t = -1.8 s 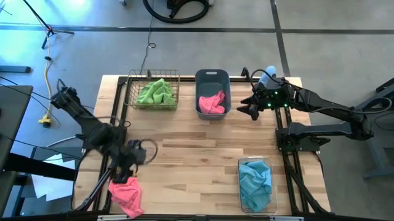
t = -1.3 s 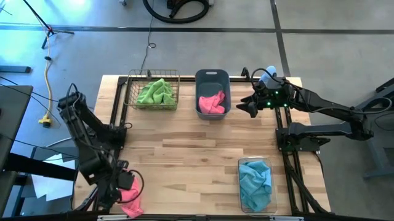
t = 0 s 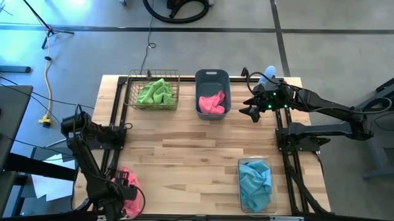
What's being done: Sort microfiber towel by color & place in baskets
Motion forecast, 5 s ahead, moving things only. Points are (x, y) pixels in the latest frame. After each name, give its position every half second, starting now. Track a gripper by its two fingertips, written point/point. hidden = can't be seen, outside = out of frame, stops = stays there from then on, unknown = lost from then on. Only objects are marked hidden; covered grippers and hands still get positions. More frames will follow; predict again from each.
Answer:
pink microfiber towel: (126, 192) (127, 192) (128, 192) (132, 194) (151, 176) (177, 128) (202, 117) (209, 104) (213, 85) (216, 79) (217, 85)
robot's left gripper: (124, 188)/(122, 199) (126, 187)/(124, 197) (126, 189)/(126, 190) (126, 191)/(126, 191) (141, 175)/(141, 175) (169, 126)/(169, 126) (192, 118)/(192, 118) (201, 108)/(201, 108) (202, 84)/(202, 84) (214, 79)/(214, 79) (211, 83)/(211, 83)
robot's right gripper: (239, 111)/(243, 104) (239, 110)/(243, 104) (239, 110)/(243, 103) (239, 109)/(243, 103) (239, 110)/(243, 103) (239, 109)/(243, 103) (238, 108)/(242, 101) (235, 104)/(238, 96) (233, 83)/(237, 76) (230, 82)/(235, 75) (234, 79)/(239, 71)

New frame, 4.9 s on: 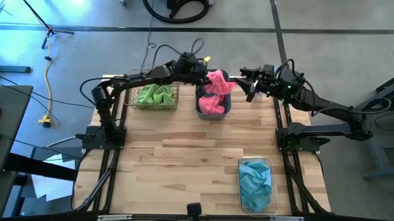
pink microfiber towel: (219, 83) (216, 90) (215, 97) (214, 100) stops
robot's left gripper: (211, 82)/(211, 82) (211, 83)/(211, 83) (213, 92)/(213, 92) (212, 98)/(212, 99) (211, 94)/(211, 102) (208, 88)/(209, 98) (204, 81)/(206, 88) (184, 83)/(184, 88) (165, 89)/(165, 90) (164, 101)/(164, 101) (156, 105)/(156, 105)
robot's right gripper: (234, 78)/(239, 71) (234, 81)/(239, 73) (234, 81)/(239, 74) (234, 81)/(239, 74) (234, 82)/(239, 74) (234, 81)/(239, 74) (234, 80)/(240, 73) (234, 82)/(238, 74) (233, 85)/(236, 79) (240, 88)/(240, 88) (247, 89)/(247, 89)

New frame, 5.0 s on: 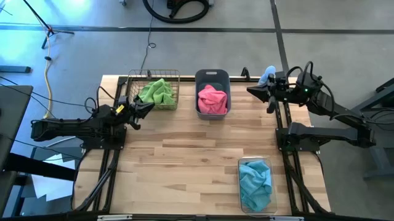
robot's left gripper: (156, 105)/(156, 105) (154, 106)/(154, 106) (159, 122)/(159, 122) (160, 123)/(160, 123) (158, 127)/(158, 127) (158, 130)/(158, 130) (157, 129)/(157, 129) (155, 125)/(155, 125) stops
robot's right gripper: (247, 89)/(247, 89) (247, 91)/(247, 91) (246, 104)/(246, 104) (258, 101)/(258, 101) (258, 99)/(258, 99) (258, 99)/(258, 99) (258, 100)/(258, 100) (258, 104)/(258, 104) (252, 114)/(252, 114) (255, 119)/(255, 119) (253, 127)/(253, 127)

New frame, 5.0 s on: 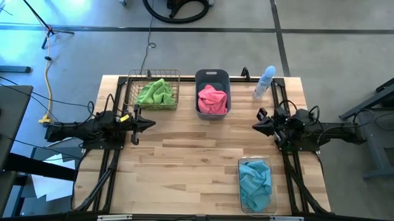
robot's right gripper: (253, 127)/(253, 127) (250, 132)/(250, 132) (248, 132)/(248, 132) stops

